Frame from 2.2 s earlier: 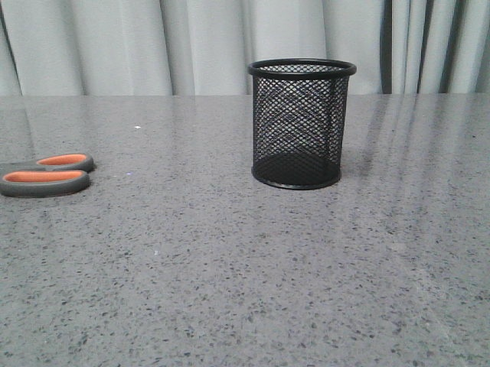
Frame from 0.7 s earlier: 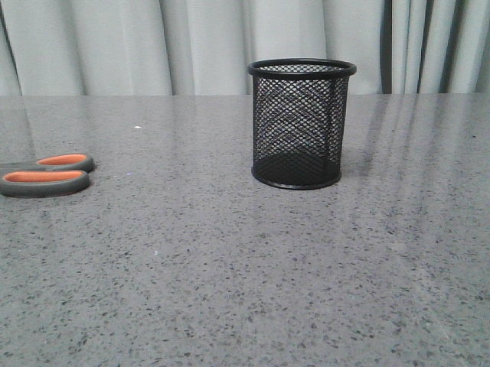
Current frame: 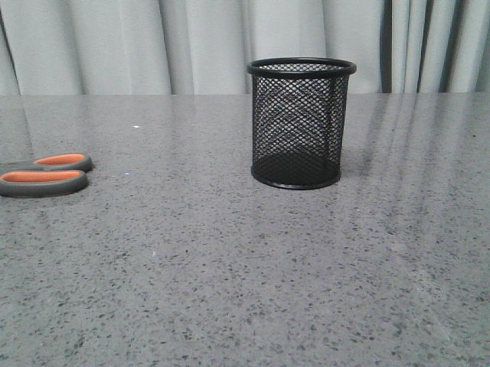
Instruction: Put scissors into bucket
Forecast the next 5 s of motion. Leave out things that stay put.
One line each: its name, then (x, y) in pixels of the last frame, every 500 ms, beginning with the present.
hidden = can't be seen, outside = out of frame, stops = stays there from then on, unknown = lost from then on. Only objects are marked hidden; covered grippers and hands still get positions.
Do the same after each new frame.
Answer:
grey and orange scissors: (41, 175) (41, 175) (41, 175) (41, 175) (41, 175) (41, 175) (41, 175) (42, 169) (44, 143) hidden hidden

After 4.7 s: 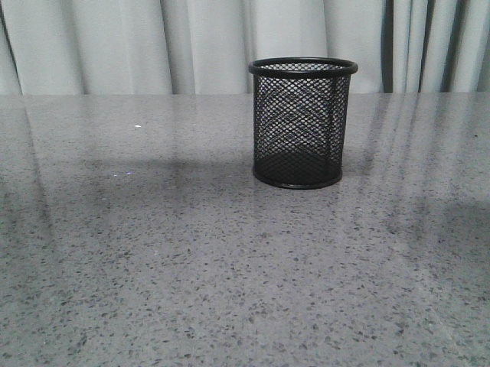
grey and orange scissors: hidden hidden hidden hidden (308, 7) (333, 36) (337, 57) (336, 65) stops

